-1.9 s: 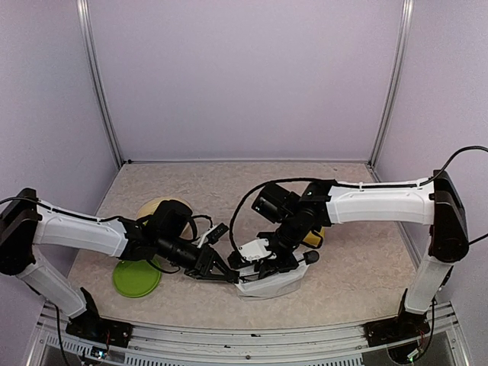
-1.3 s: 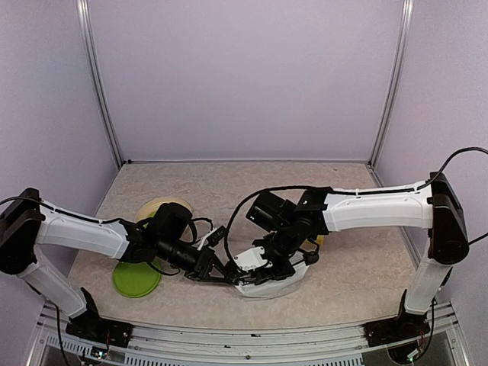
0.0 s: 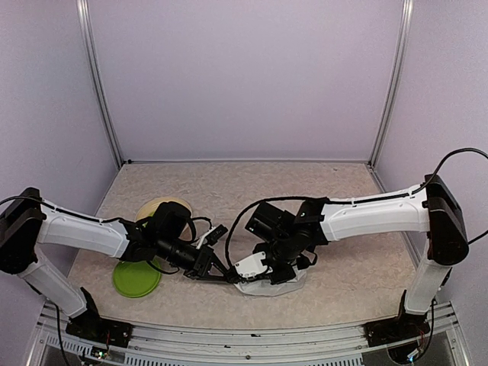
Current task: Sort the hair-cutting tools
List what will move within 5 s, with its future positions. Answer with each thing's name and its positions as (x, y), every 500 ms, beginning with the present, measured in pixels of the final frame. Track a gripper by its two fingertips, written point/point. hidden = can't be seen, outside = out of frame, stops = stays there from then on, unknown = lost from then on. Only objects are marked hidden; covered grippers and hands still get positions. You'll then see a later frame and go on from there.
white zippered pouch: (271, 278) (271, 278) (270, 278) (269, 278) (268, 278) (269, 278) (269, 279) (269, 279) (266, 278) (261, 278) (261, 281)
robot's right gripper: (260, 278)/(260, 278) (262, 266)/(260, 261) (259, 283)/(256, 276) (255, 277)/(253, 271) (255, 279)/(252, 269) (254, 286)/(251, 275) (256, 284)/(253, 276) (252, 279)/(252, 279) (253, 276)/(253, 275) (252, 277)/(250, 272) (246, 277)/(246, 276)

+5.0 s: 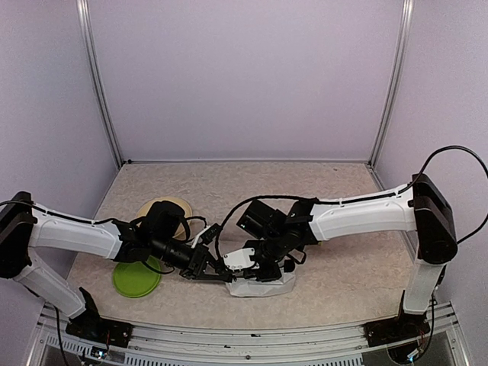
white zippered pouch: (261, 281) (262, 279) (260, 275) (259, 271) (259, 271) (263, 283) stops
robot's left gripper: (226, 277)/(227, 277) (222, 275)/(223, 275) (222, 275)/(222, 275) (222, 275)/(222, 274) (223, 278)/(223, 278) (225, 297)/(225, 297) (225, 276)/(226, 276) (216, 255)/(223, 256) (193, 228)/(206, 228) (191, 221)/(205, 221) (194, 217)/(207, 217)
robot's right gripper: (246, 277)/(246, 276) (254, 272)/(254, 271) (257, 273)/(255, 260) (289, 254)/(287, 239) (296, 265)/(295, 256) (302, 280)/(302, 279) (304, 252)/(302, 242) (287, 237)/(292, 225) (268, 243)/(280, 222) (267, 249)/(280, 228) (275, 247)/(281, 237)

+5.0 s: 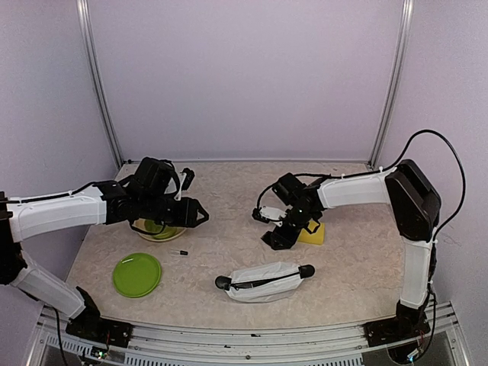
black clipper comb attachment: (270, 239) (262, 236) (257, 231) hidden hidden hidden hidden hidden hidden hidden hidden
robot's left gripper: (194, 217)/(207, 217) (213, 210)/(224, 225) (253, 228)/(255, 249) (251, 234)/(251, 247) (253, 241)/(252, 246) (257, 241)/(258, 245) (264, 281)/(265, 284) (259, 279)/(261, 283) (254, 276)/(255, 279) (255, 279)/(256, 282) (258, 270)/(261, 277)
robot's right gripper: (275, 247)/(281, 237) (268, 243)/(271, 235) (264, 240)/(262, 235) (263, 247)/(259, 242) (265, 249)/(261, 244) (292, 225)/(292, 202) (307, 259)/(306, 247) (306, 269)/(304, 264) (303, 270)/(303, 269) stops

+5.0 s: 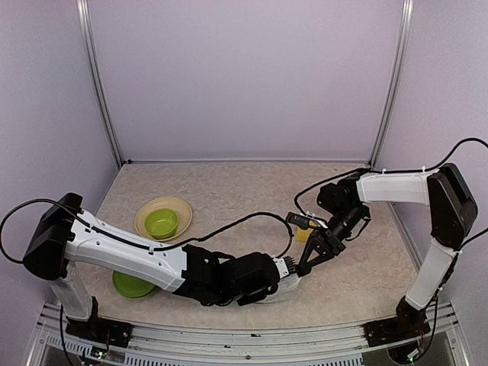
small clear bottle with black cap: hidden hidden hidden (179, 252) (179, 252) hidden (185, 249) (204, 220) hidden hidden hidden
robot's left gripper: (258, 269)/(262, 280) (234, 241)/(247, 255) (181, 234)/(194, 238) (185, 230)/(194, 240) (181, 238)/(187, 247) (179, 250)/(181, 256) (193, 253)/(194, 256) (233, 205)/(235, 207) (276, 267)/(277, 270) (272, 275)/(273, 278) (265, 261)/(270, 277)
robot's right gripper: (302, 268)/(301, 268) (302, 268)/(301, 267) (303, 267)/(302, 264) (308, 265)/(301, 250) (309, 264)/(301, 248) (309, 264)/(301, 248) (309, 265)/(301, 249) (308, 262)/(302, 246) (312, 266)/(307, 249) (312, 266)/(308, 248) (311, 257)/(311, 236)

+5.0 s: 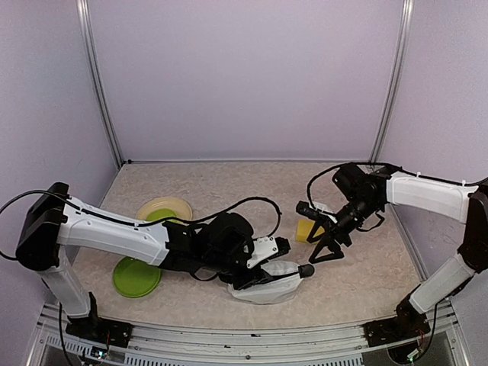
yellow sponge: (310, 232) (309, 230) (305, 223) (300, 215) (296, 211) (293, 223) hidden hidden hidden (257, 260) (261, 277)
robot's left gripper: (266, 263)/(271, 279) (212, 201)/(242, 218) (203, 188)/(234, 200) (231, 199)/(251, 224) (271, 212)/(279, 244) (281, 197)/(286, 231) (288, 223)/(289, 247) (283, 224)/(284, 240) (274, 239)/(274, 241) (250, 263)/(251, 265) (256, 279)/(256, 280)
robot's right gripper: (311, 260)/(310, 240) (315, 232)/(318, 222) (314, 246)/(316, 239) (313, 233)/(313, 233) (304, 206)/(304, 206) (298, 224)/(298, 224) (292, 229)/(292, 229) (290, 229)/(290, 229) (300, 238)/(298, 229) (297, 259)/(295, 247) (278, 276)/(275, 260)

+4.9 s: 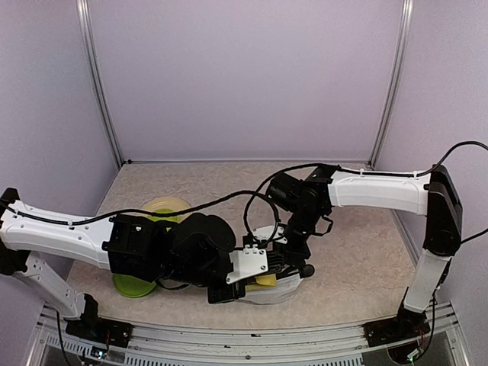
white zippered pouch: (265, 282) (264, 284) (262, 286) (262, 286) (262, 285) (257, 282) (251, 274) (244, 267) (238, 258) stops
yellow sponge: (261, 278) (261, 278) (262, 280) hidden hidden hidden hidden (251, 257) (242, 248) (238, 246) (238, 248)
robot's left gripper: (256, 279)/(256, 280) (256, 278)/(256, 279) (261, 278)/(261, 279) (264, 280)/(264, 281) (277, 280)/(277, 280) (270, 275)/(270, 276) (257, 273)/(257, 274) (245, 255)/(252, 266) (235, 244)/(247, 262) (228, 219)/(241, 231) (229, 226)/(241, 237)
robot's right gripper: (279, 275)/(276, 259) (276, 272)/(275, 269) (271, 271)/(271, 271) (271, 272)/(271, 272) (271, 270)/(271, 270) (269, 269)/(269, 269) (268, 265)/(267, 259) (276, 255)/(274, 244) (271, 255)/(271, 243) (273, 239)/(274, 229) (263, 251)/(261, 240)

